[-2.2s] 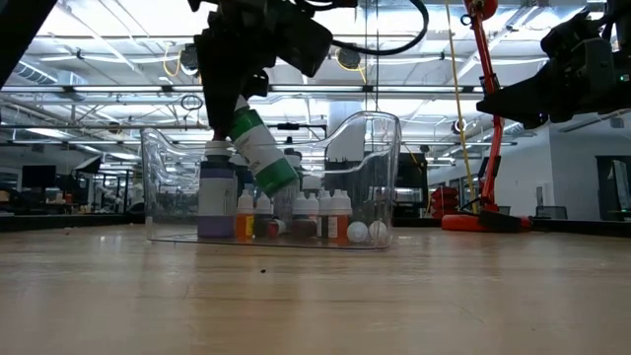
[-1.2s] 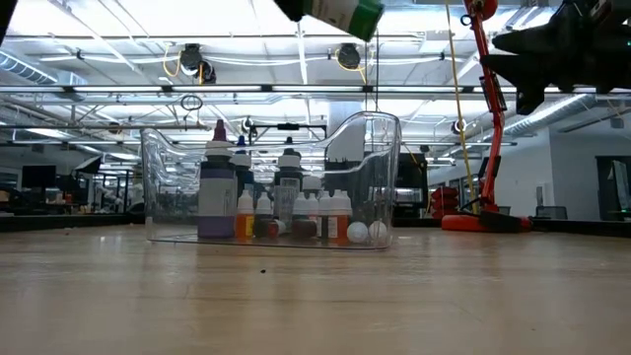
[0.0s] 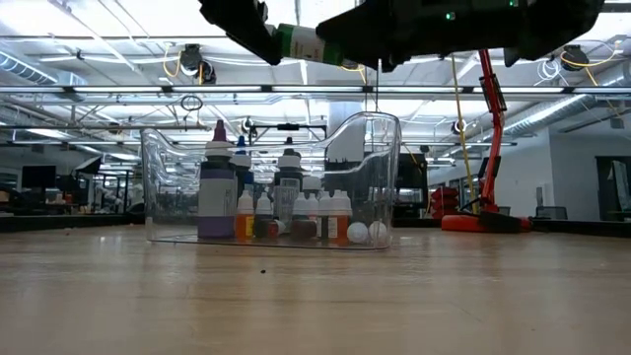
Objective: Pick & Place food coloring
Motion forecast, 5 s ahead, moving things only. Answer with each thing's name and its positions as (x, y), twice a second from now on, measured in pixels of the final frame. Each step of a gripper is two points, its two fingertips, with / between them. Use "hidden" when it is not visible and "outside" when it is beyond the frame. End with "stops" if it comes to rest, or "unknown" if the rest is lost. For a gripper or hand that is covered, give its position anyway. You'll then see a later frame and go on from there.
green food coloring bottle: (302, 43) (299, 47) (329, 1) hidden hidden hidden hidden hidden (295, 40) (285, 112) (287, 149)
robot's left gripper: (283, 63)/(281, 59) (284, 63)/(282, 60) (301, 18)/(307, 2) outside outside outside outside outside outside (299, 84)/(300, 77) (312, 120)/(313, 113)
robot's right gripper: (314, 23)/(321, 38) (315, 46)/(317, 53) outside/(342, 5) outside outside outside outside outside outside outside outside

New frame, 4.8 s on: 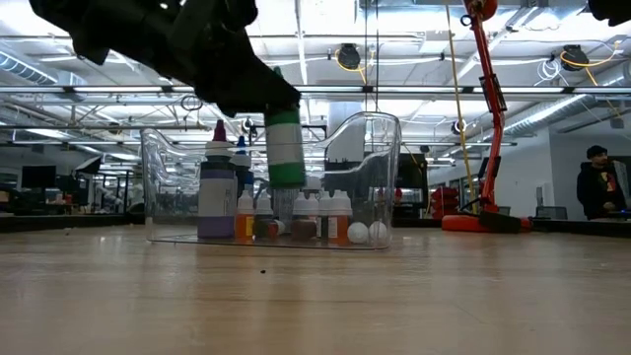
green food coloring bottle: (283, 136) (293, 168) (295, 184) stops
robot's left gripper: (301, 101)/(302, 94) (315, 135)/(317, 129) (318, 126)/(325, 101) (206, 25)/outside (157, 88)/(142, 60) (152, 96)/(135, 69) (150, 106)/(133, 82) (150, 111)/(131, 89) stops
robot's right gripper: outside outside outside outside outside/(511, 26) (577, 2)/(519, 43) (608, 11)/(540, 48) (611, 33)/(541, 59) stops

